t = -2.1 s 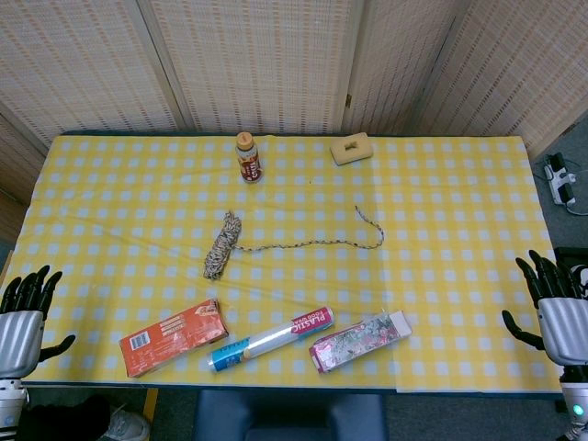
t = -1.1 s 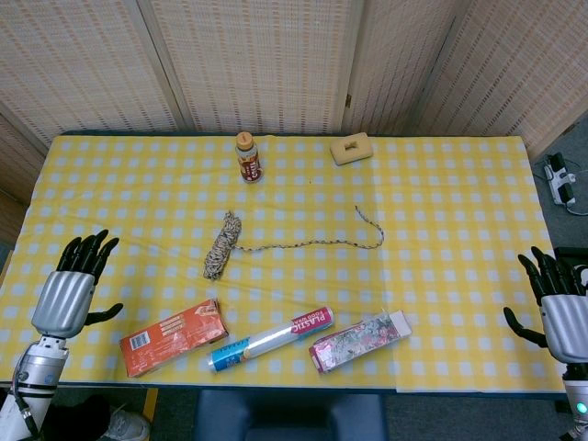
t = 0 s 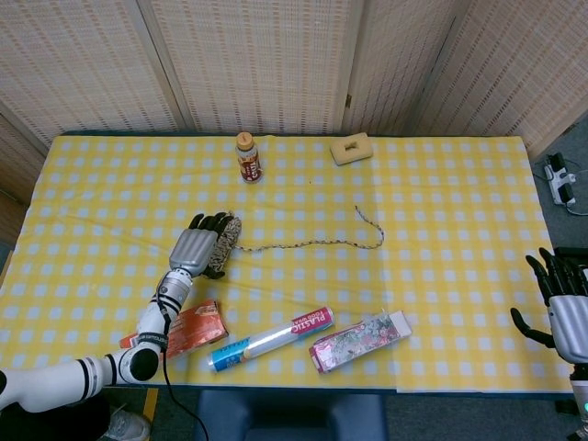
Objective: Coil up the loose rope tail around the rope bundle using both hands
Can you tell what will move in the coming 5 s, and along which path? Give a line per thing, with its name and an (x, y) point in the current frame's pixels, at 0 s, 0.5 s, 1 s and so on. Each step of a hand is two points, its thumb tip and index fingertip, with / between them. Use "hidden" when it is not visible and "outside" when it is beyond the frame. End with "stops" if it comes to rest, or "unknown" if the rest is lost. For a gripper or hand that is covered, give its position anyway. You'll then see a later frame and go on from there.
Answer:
left robot hand: (223, 275)/(232, 217) (222, 270)/(225, 218) (207, 262)/(206, 219) (204, 260)/(204, 229) (208, 255)/(209, 234) (214, 255)/(214, 236) (213, 259)/(214, 241) (207, 267)/(209, 248) stops
right robot hand: (513, 309)/(527, 256) (514, 310)/(530, 257) (514, 310)/(529, 257) (514, 311)/(531, 258) (516, 312)/(533, 259) (504, 305)/(514, 256) (456, 286)/(453, 252) (394, 265)/(387, 248) (369, 256)/(362, 240) (359, 251)/(353, 238) (355, 249)/(351, 240)

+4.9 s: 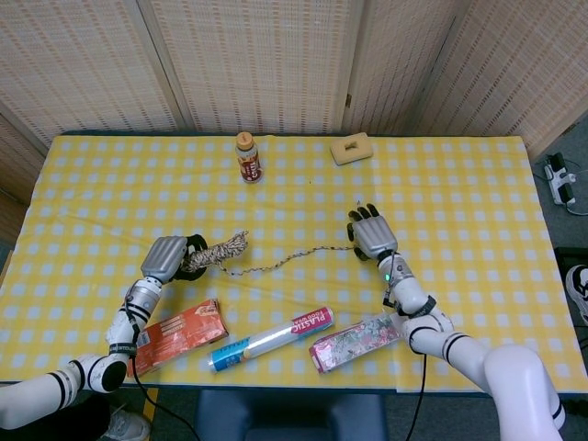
speckled rope bundle: (223, 253) (222, 253) (225, 250) (243, 256) (278, 278) (288, 275) (272, 247) (261, 225) (254, 214) (268, 231) (295, 270)
left robot hand: (204, 268)/(206, 249) (203, 268)/(205, 249) (206, 266)/(208, 247) (226, 273)/(228, 253) (259, 291)/(267, 269) (272, 290)/(278, 269) (263, 265)/(260, 245) (258, 244)/(250, 226) (253, 235)/(245, 215) (261, 253)/(257, 229) (279, 292)/(283, 266)
right robot hand: (356, 249)/(351, 239) (355, 248)/(353, 242) (356, 248)/(355, 243) (349, 249)/(347, 243) (317, 237)/(315, 231) (293, 229)/(292, 223) (308, 248)/(308, 241) (318, 261)/(318, 254) (325, 264)/(326, 258) (328, 260)/(327, 250) (326, 256)/(319, 238)

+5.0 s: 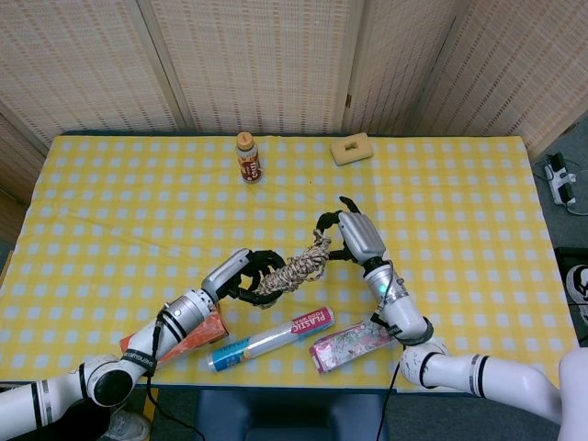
speckled rope bundle: (295, 270) (294, 262) (302, 281) (298, 282) (295, 282) (297, 285) (297, 288) (285, 276) (267, 250) (259, 232) (254, 228)
left robot hand: (279, 292)/(283, 266) (280, 285)/(282, 256) (288, 301)/(294, 274) (281, 298)/(288, 274) (277, 297)/(284, 274) (279, 300)/(286, 276) (280, 301)/(287, 278) (270, 289)/(275, 267) (258, 266)/(256, 246) (251, 251)/(246, 229) (246, 247)/(241, 224)
right robot hand: (326, 255)/(319, 236) (321, 271)/(316, 263) (317, 266)/(311, 258) (315, 262)/(308, 254) (314, 259)/(307, 249) (316, 253)/(308, 243) (307, 250)/(300, 240) (290, 253)/(286, 243) (289, 260)/(288, 251) (296, 272)/(297, 264) (322, 280)/(322, 266)

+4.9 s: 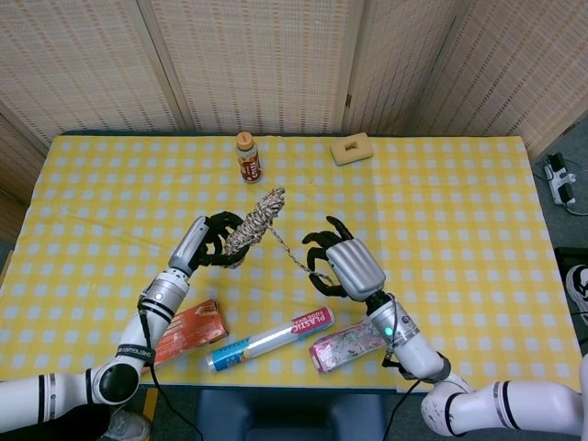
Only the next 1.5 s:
speckled rope bundle: (255, 229) (246, 227) (238, 226) (236, 228)
left robot hand: (248, 247)/(243, 224) (239, 247)/(234, 224) (232, 247)/(227, 223) (229, 248)/(225, 224)
right robot hand: (311, 277)/(311, 268) (368, 292)/(366, 254) (426, 311)/(422, 249) (471, 333)/(472, 270)

